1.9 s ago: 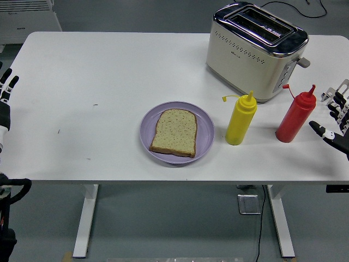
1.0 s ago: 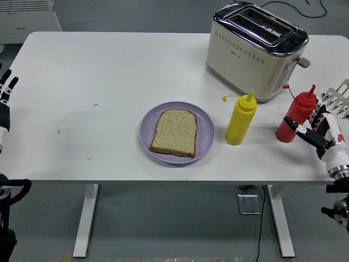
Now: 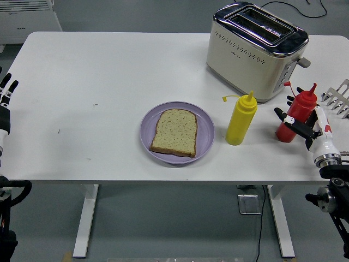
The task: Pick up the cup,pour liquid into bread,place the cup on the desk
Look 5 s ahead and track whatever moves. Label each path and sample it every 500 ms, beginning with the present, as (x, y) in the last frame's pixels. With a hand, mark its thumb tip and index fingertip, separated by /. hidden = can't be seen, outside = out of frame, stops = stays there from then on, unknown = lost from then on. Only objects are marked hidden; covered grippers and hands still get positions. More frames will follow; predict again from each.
red squeeze bottle: (297, 115) (294, 115) (298, 114) (301, 115) (311, 98) (329, 55) (309, 16) (263, 21) (263, 13) (254, 18) (242, 26)
left robot hand: (16, 82)/(10, 74) (17, 82)/(11, 75) (17, 83)/(11, 76) (16, 83)/(9, 75) (15, 82)/(9, 75) (13, 81)/(7, 74) (13, 82)/(6, 75) (13, 85)/(6, 78) (10, 86)/(3, 78) stops
right robot hand: (276, 109)/(298, 89) (272, 111)/(280, 100) (281, 111)/(284, 102) (278, 110)/(287, 108) (288, 89)/(297, 90) (302, 49)/(312, 49) (279, 26)/(287, 18) (252, 39)/(254, 5) (260, 30)/(249, 2) (251, 35)/(241, 2) (239, 44)/(228, 9)

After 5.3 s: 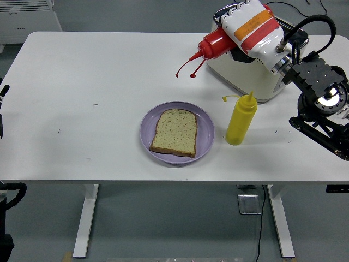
red squeeze bottle: (233, 34) (255, 16) (301, 21) (335, 43) (346, 73) (345, 99) (338, 112) (335, 118) stops
left robot hand: (8, 86)/(1, 79) (10, 86)/(3, 78) (12, 87)/(5, 80) (15, 89)/(8, 81) (14, 88)/(7, 80) (14, 86)/(7, 78) stops
right robot hand: (228, 52)/(216, 19) (240, 33)/(241, 8) (281, 24)/(286, 17) (319, 27)/(328, 27) (330, 57)/(338, 58) (327, 84)/(335, 86) (322, 99)/(329, 101) (322, 106)/(329, 107) (321, 110)/(331, 104) (320, 116)/(340, 103) (328, 119)/(348, 106)

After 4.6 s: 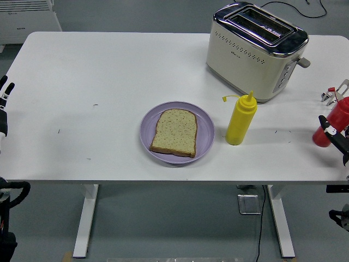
right robot hand: (321, 117)/(344, 104) (330, 120)/(348, 106) outside outside outside outside outside outside outside outside outside

